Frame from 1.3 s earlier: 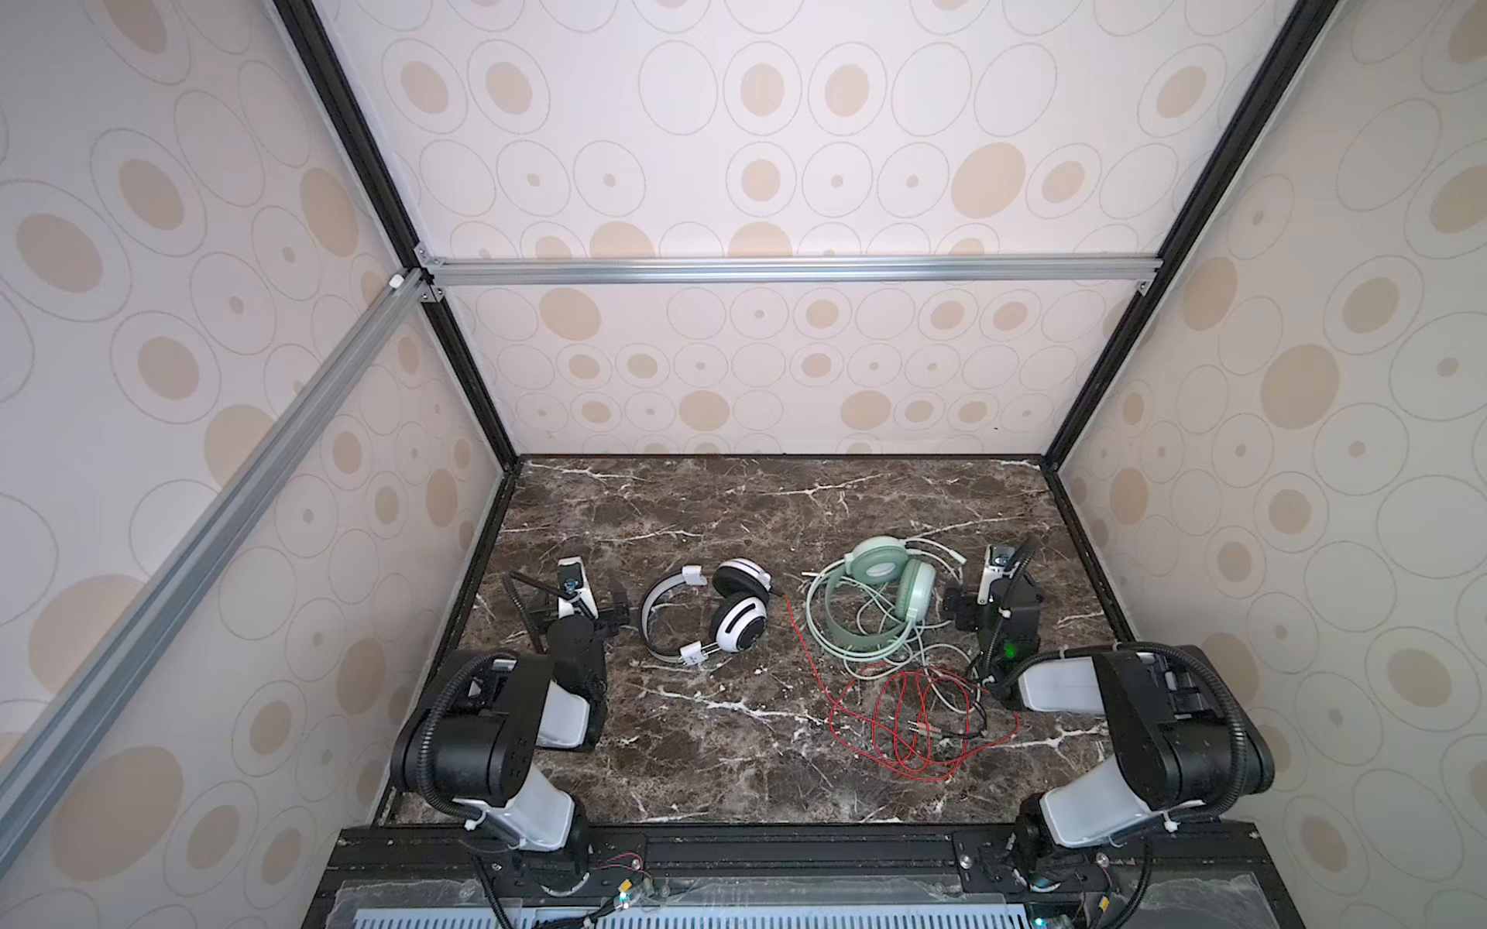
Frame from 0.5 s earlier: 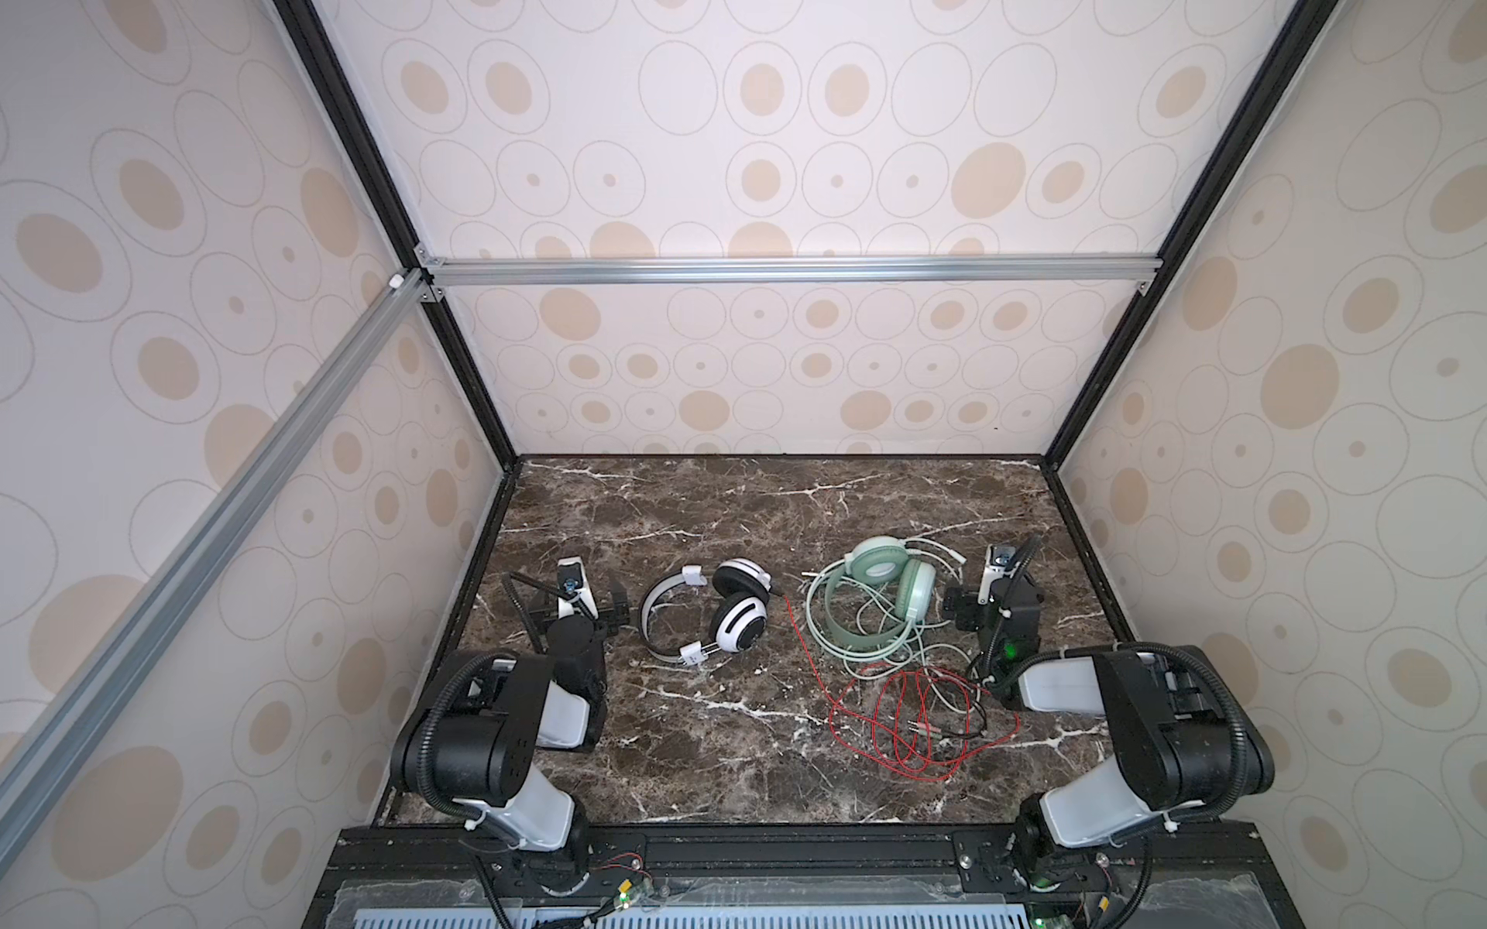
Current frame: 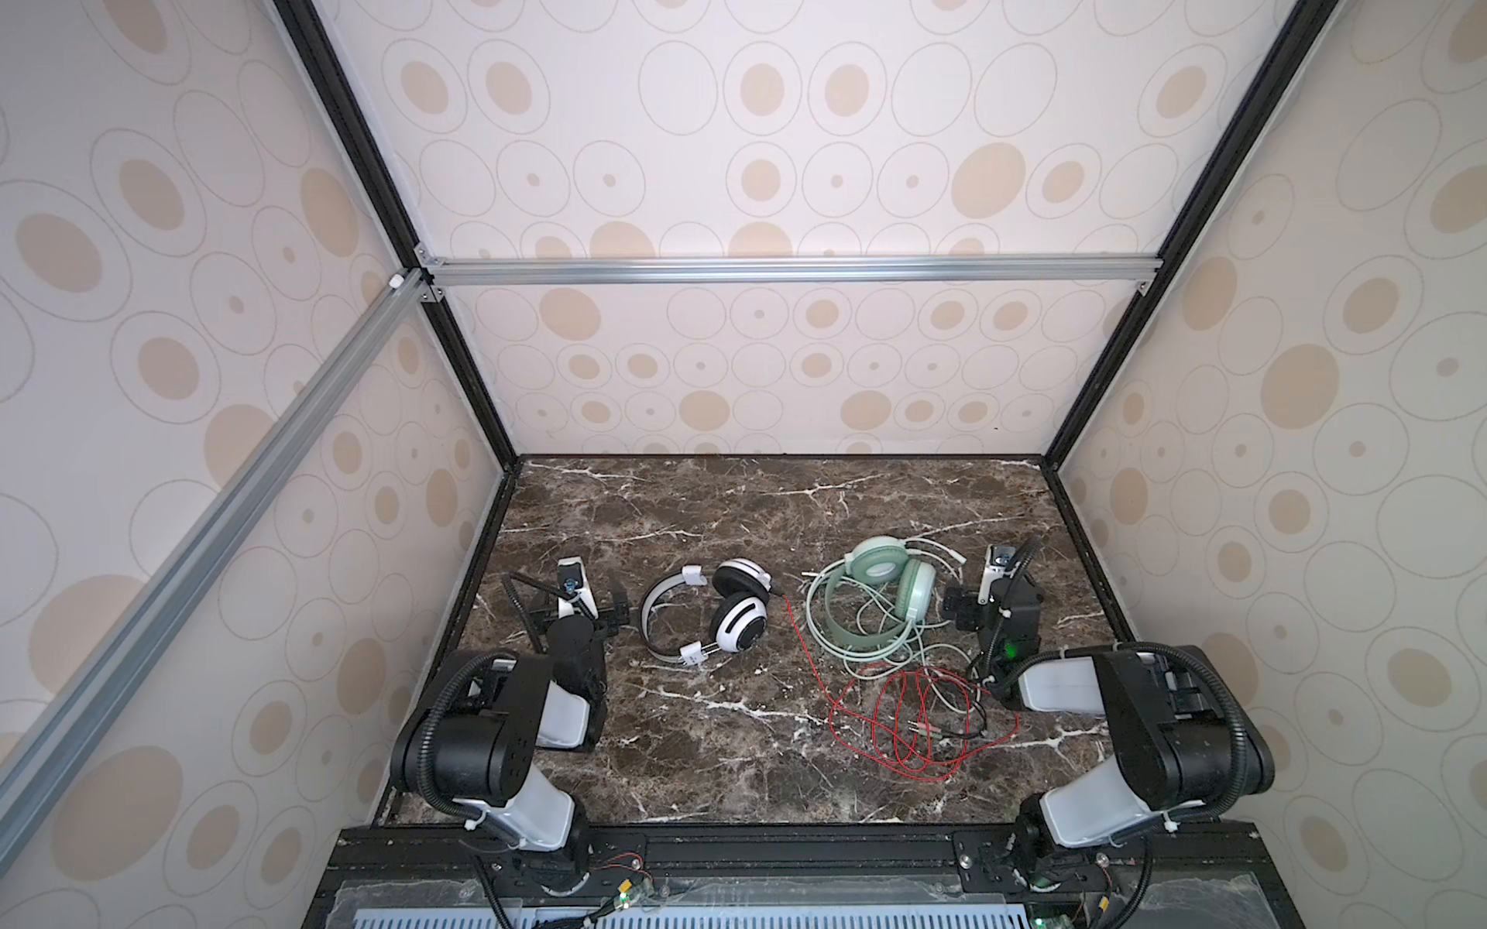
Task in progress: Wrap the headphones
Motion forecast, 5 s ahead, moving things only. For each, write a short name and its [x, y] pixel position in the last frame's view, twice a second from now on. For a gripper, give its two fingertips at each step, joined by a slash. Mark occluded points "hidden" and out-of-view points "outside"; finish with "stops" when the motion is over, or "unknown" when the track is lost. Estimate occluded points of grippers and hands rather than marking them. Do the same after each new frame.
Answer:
left gripper: [581, 585]/[599, 583] [581, 585]/[599, 583] [581, 585]/[599, 583] [581, 585]/[599, 583] [615, 572]/[623, 581] [649, 559]/[648, 580] [677, 552]/[666, 582] [681, 571]/[663, 601] [681, 578]/[658, 610] [676, 580]/[650, 611] [669, 583]/[641, 613]
right gripper: [978, 578]/[997, 581] [978, 578]/[997, 581] [978, 578]/[997, 581] [978, 578]/[997, 581] [938, 592]/[954, 583] [898, 605]/[912, 586] [861, 616]/[872, 588] [832, 619]/[838, 589] [811, 624]/[818, 593] [798, 628]/[808, 598] [790, 629]/[802, 602]

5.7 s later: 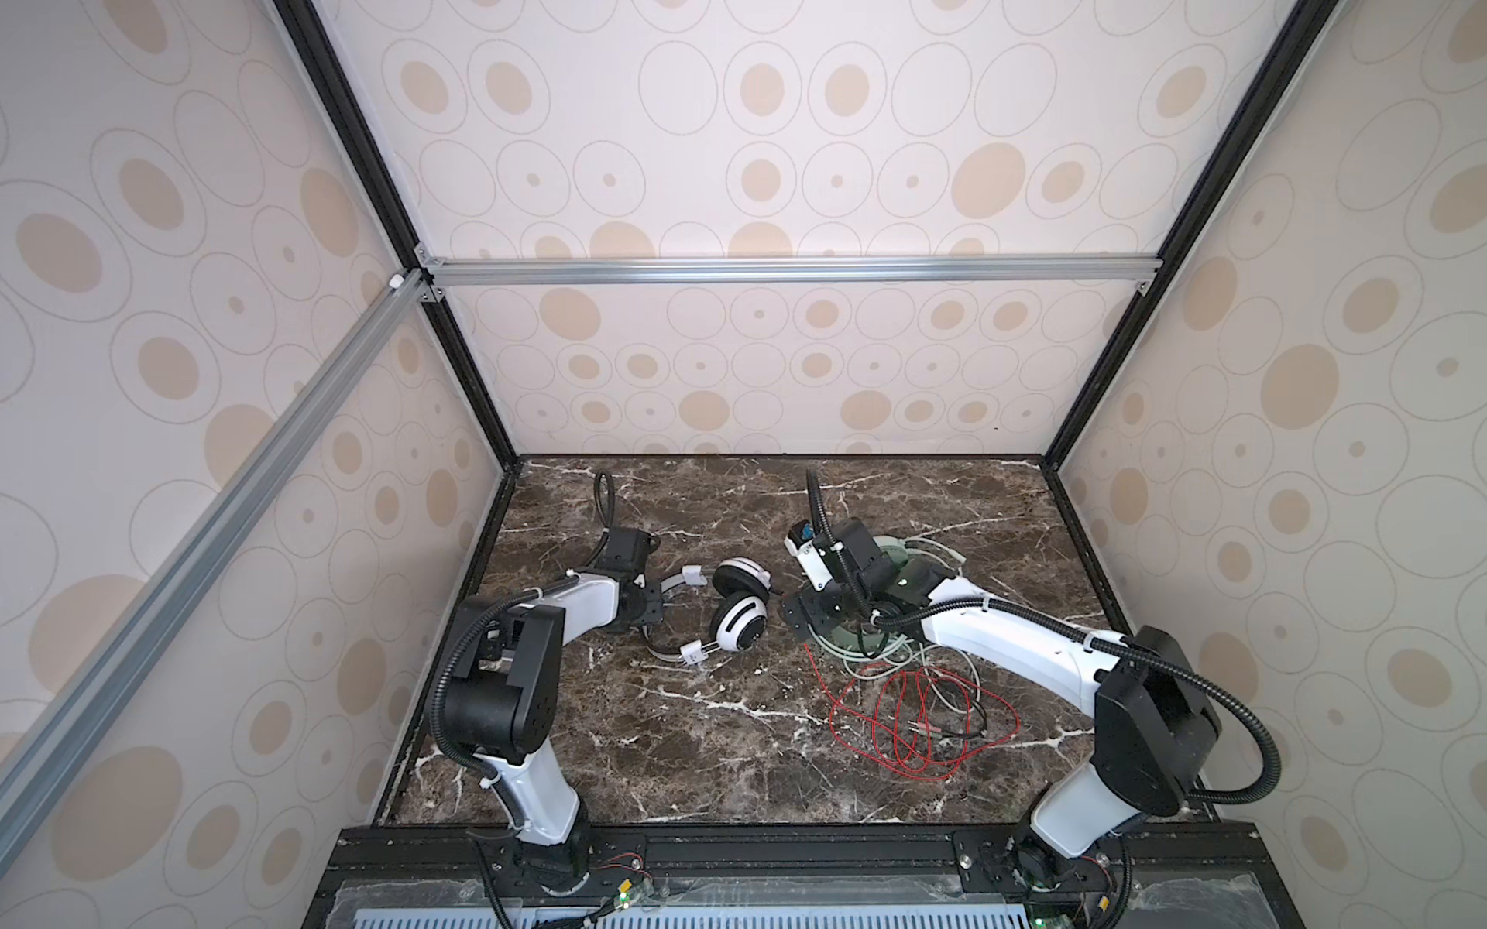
white and black headphones: [709, 611] [711, 602] [714, 545] [723, 501] [737, 475] [741, 458] [740, 453] [739, 448] [739, 448] [727, 481] [733, 560]
red headphone cable: [911, 711] [911, 711] [904, 703] [897, 697] [895, 693] [893, 691] [891, 689] [888, 687] [890, 687] [885, 694] [872, 687]
left gripper: [655, 608]/[641, 618] [653, 606]/[644, 613] [644, 542]/[638, 551] [643, 493]/[638, 503] [650, 464]/[645, 477] [653, 444]/[648, 458] [652, 441]/[647, 454] [651, 437]/[646, 451] [653, 437]/[648, 451] [648, 469]/[644, 481] [662, 543]/[655, 552]
right gripper: [788, 627]/[797, 606] [785, 641]/[790, 632] [813, 647]/[819, 638] [835, 655]/[842, 646] [849, 664]/[856, 654] [859, 669]/[866, 660] [864, 676]/[871, 667] [869, 683]/[876, 674] [874, 664]/[881, 657] [874, 639]/[881, 632] [806, 592]/[813, 583]

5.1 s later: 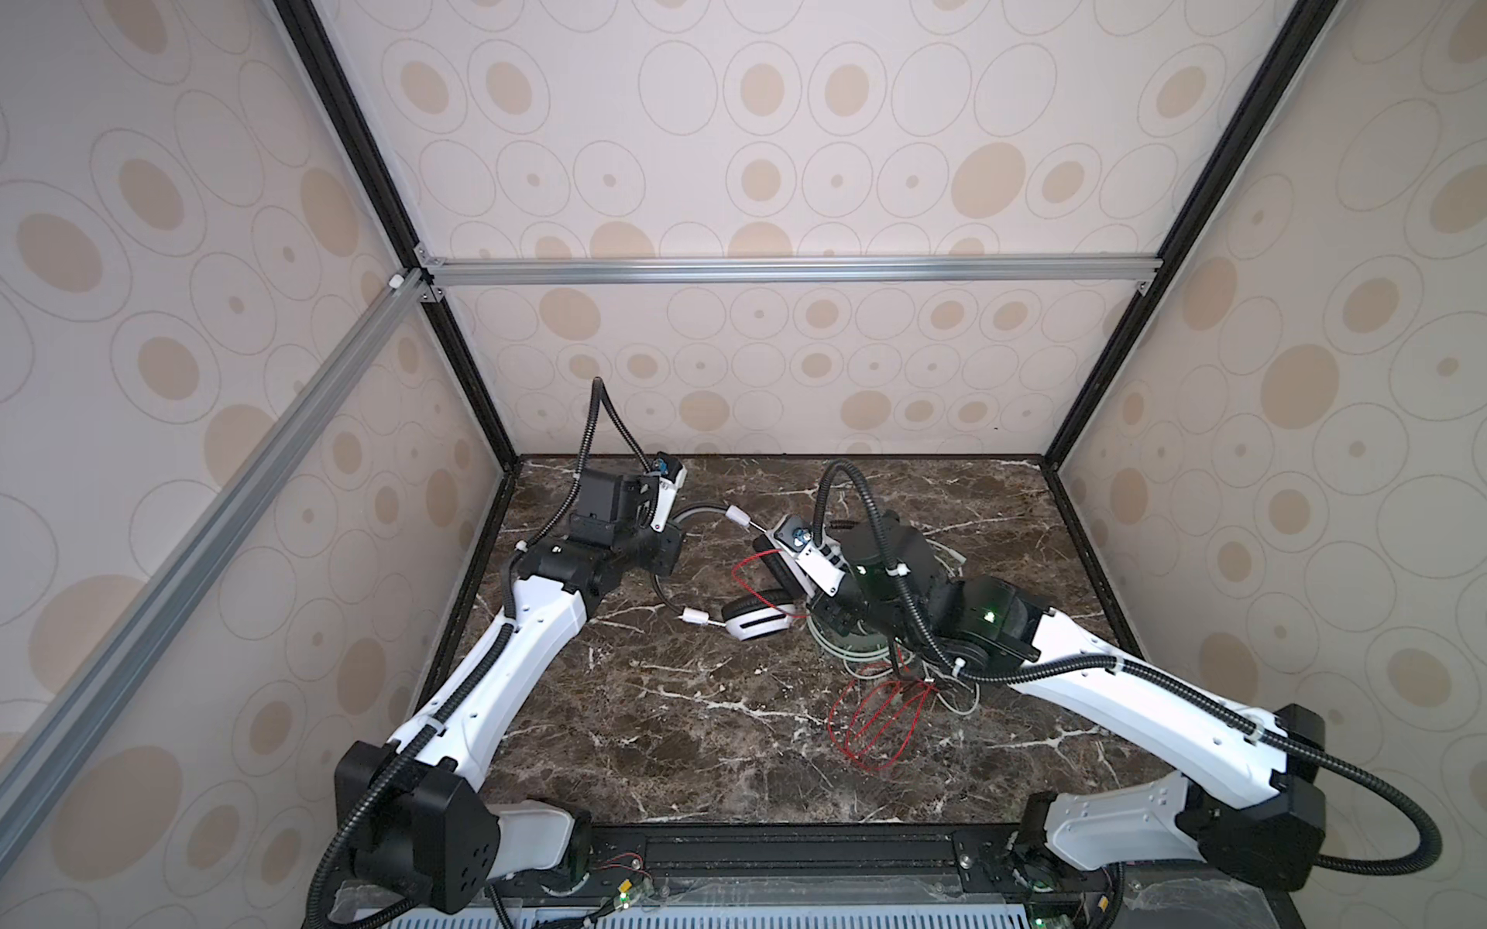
white and black headphones: [734, 576] [767, 599] [778, 605] [787, 594] [795, 560] [797, 495] [790, 439] [767, 402] [748, 397] [723, 441] [732, 544]
red headphone cable: [869, 685] [864, 674] [869, 676] [878, 687] [876, 676] [862, 641] [850, 613] [867, 641] [848, 639] [836, 653] [857, 694]
left gripper: [665, 557]/[658, 567] [685, 567]/[678, 578] [699, 563]/[692, 575] [710, 538]/[703, 550] [721, 488]/[715, 502] [716, 434]/[709, 448] [699, 390]/[695, 404] [674, 367]/[669, 383] [655, 395]/[653, 411] [641, 446]/[637, 458] [669, 537]/[662, 546]
right gripper: [792, 583]/[799, 574] [827, 553]/[834, 543] [844, 556]/[851, 547] [850, 578]/[857, 569] [853, 608]/[860, 599] [832, 618]/[839, 608] [841, 641]/[848, 632] [848, 646]/[855, 636] [829, 676]/[836, 667] [806, 692]/[813, 683] [785, 653]/[792, 643]

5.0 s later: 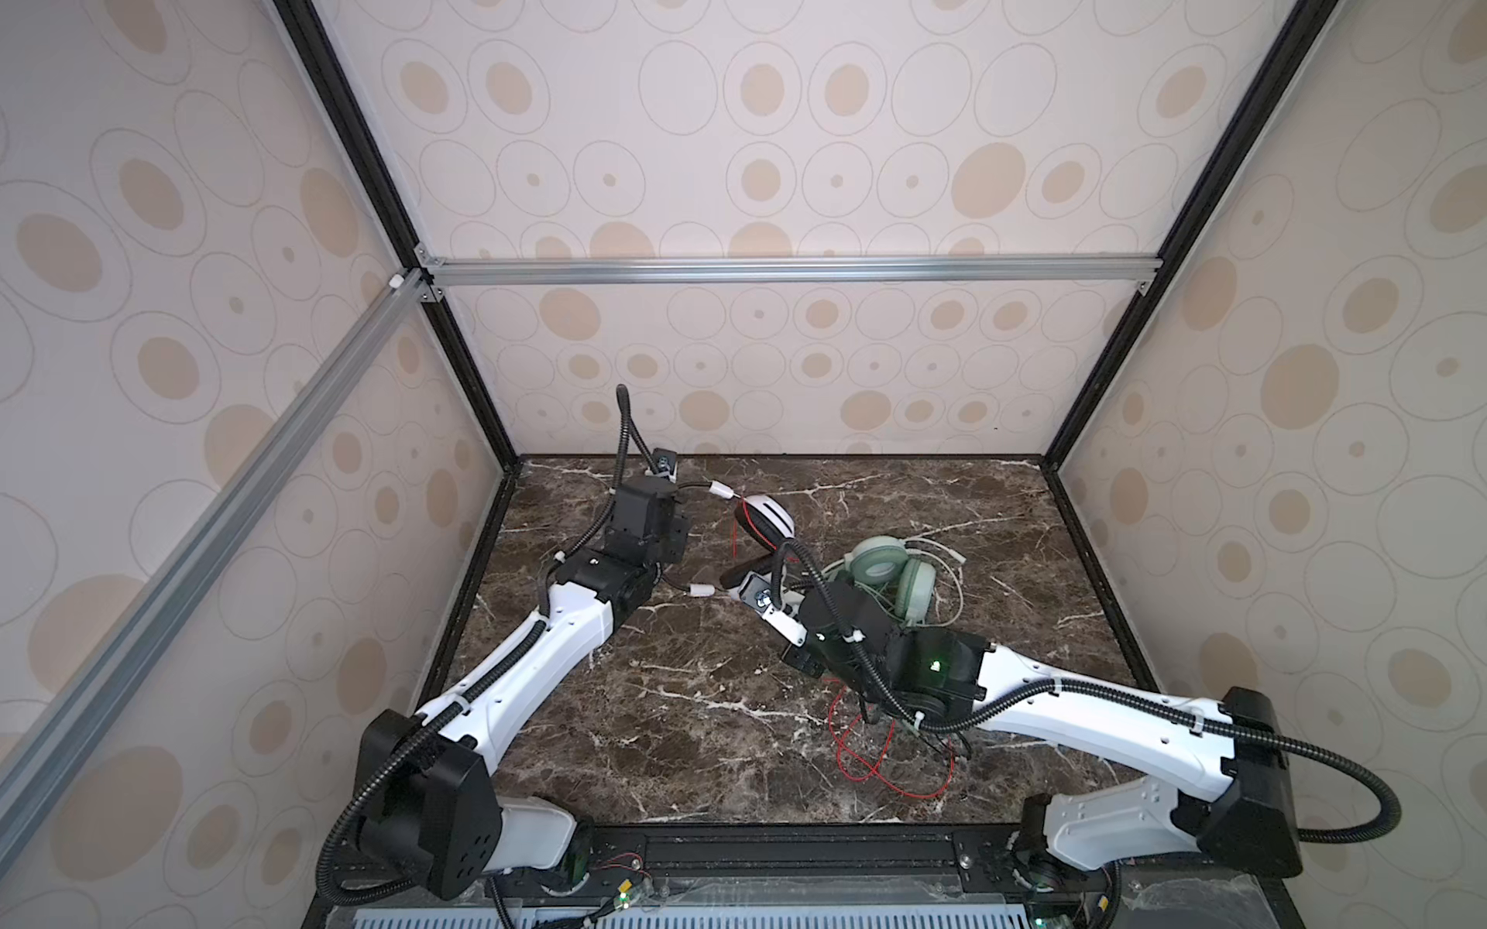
white and black headphones: [732, 543] [746, 577] [756, 563] [750, 560] [747, 591] [743, 618] [736, 613] [738, 615] [760, 633] [778, 618] [790, 587]
left gripper: [669, 536]/[662, 546] [677, 566]/[670, 576] [680, 553]/[673, 563] [676, 550]/[669, 560] [676, 577]/[669, 586] [673, 598]/[666, 608] [666, 595]/[659, 604] [667, 595]/[660, 604] [681, 602]/[674, 612] [697, 567]/[690, 578] [709, 514]/[700, 528]
right gripper: [785, 653]/[792, 643] [786, 646]/[793, 636] [771, 675]/[777, 666] [766, 677]/[773, 668] [769, 643]/[776, 634] [794, 596]/[801, 587] [810, 576]/[817, 567] [814, 559]/[821, 550] [833, 523]/[840, 514] [832, 536]/[839, 527] [843, 573]/[850, 564]

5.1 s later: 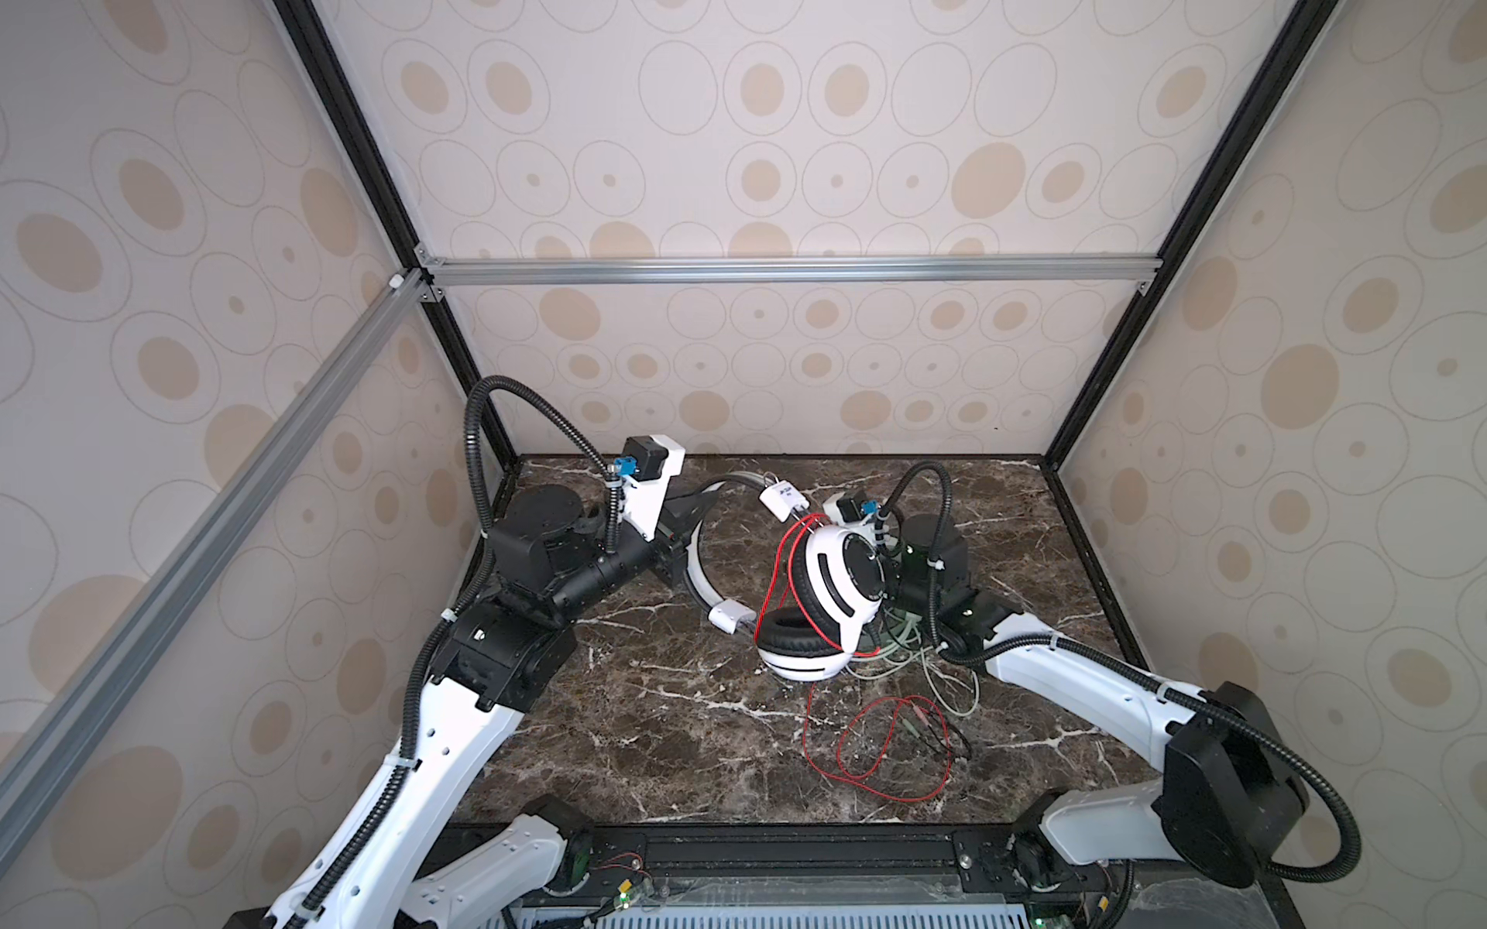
white and black headphones: [792, 581] [785, 534] [777, 488] [769, 441] [749, 481] [730, 520] [725, 568] [747, 615] [762, 631] [780, 604] [791, 549]
red headphone cable: [853, 678] [845, 663] [837, 649] [829, 634] [825, 646] [821, 657] [826, 668] [838, 670] [842, 669] [845, 655] [844, 623]
left gripper: [711, 504]/[702, 518] [695, 475]/[688, 489] [680, 445]/[674, 461] [665, 416]/[660, 432] [662, 461]/[656, 475] [659, 507]/[653, 518] [663, 554]/[656, 563] [676, 585]/[669, 594] [686, 584]/[679, 595] [704, 532]/[697, 545] [709, 470]/[702, 484]
right gripper: [846, 581]/[853, 571] [830, 610]/[837, 601] [815, 639]/[822, 630] [799, 669]/[806, 660] [792, 662]/[799, 652] [785, 655]/[792, 645] [790, 625]/[797, 615] [812, 580]/[819, 570] [826, 569]/[833, 560] [835, 577]/[842, 568] [830, 595]/[837, 585]

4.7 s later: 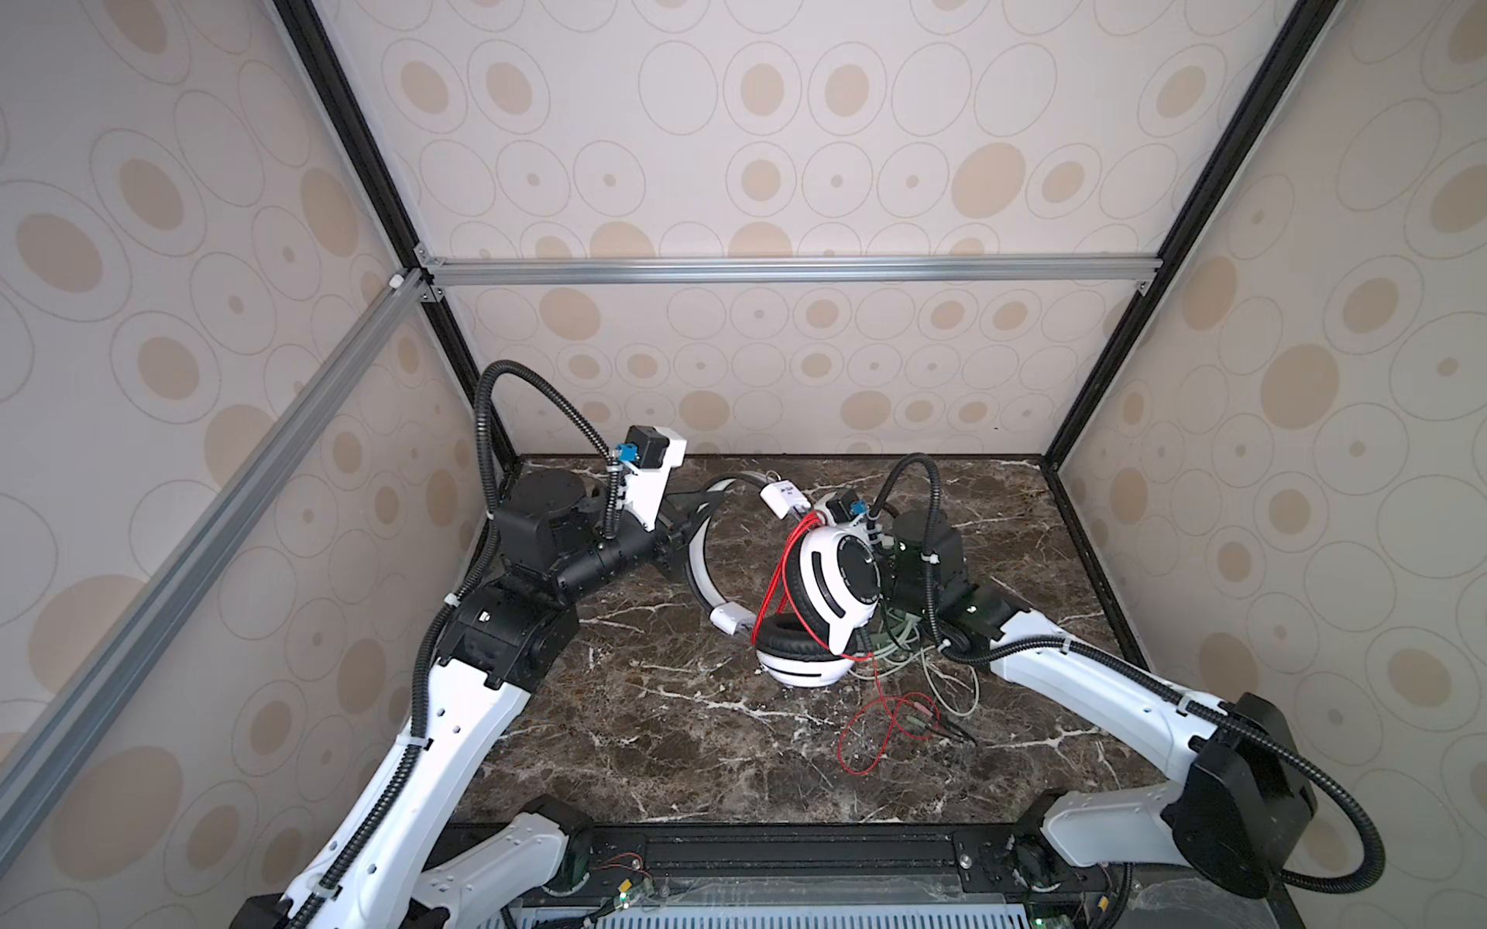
white and black headphones: [790, 585] [792, 525] [769, 462] [749, 426] [723, 397] [706, 402] [692, 474] [741, 548] [762, 604] [781, 615] [788, 606]
red headphone cable: [846, 646] [843, 608] [818, 557] [803, 536] [778, 511] [753, 511] [734, 562] [795, 618] [802, 618] [806, 622] [808, 632]
left gripper: [713, 502]/[706, 516] [706, 448]/[699, 462] [678, 413]/[674, 427] [659, 389]/[654, 404] [630, 379]/[627, 395] [618, 399]/[616, 413] [625, 471]/[620, 483] [681, 534]/[674, 543] [690, 574]/[683, 583] [702, 567]/[695, 578] [716, 527]/[706, 541]
right gripper: [839, 581]/[846, 571] [825, 604]/[832, 595] [795, 611]/[802, 602] [800, 622]/[807, 613] [806, 634]/[813, 625] [797, 697]/[804, 687] [783, 676]/[790, 667] [811, 583]/[818, 574] [836, 530]/[843, 520] [850, 513]/[857, 504] [846, 543]/[853, 534]

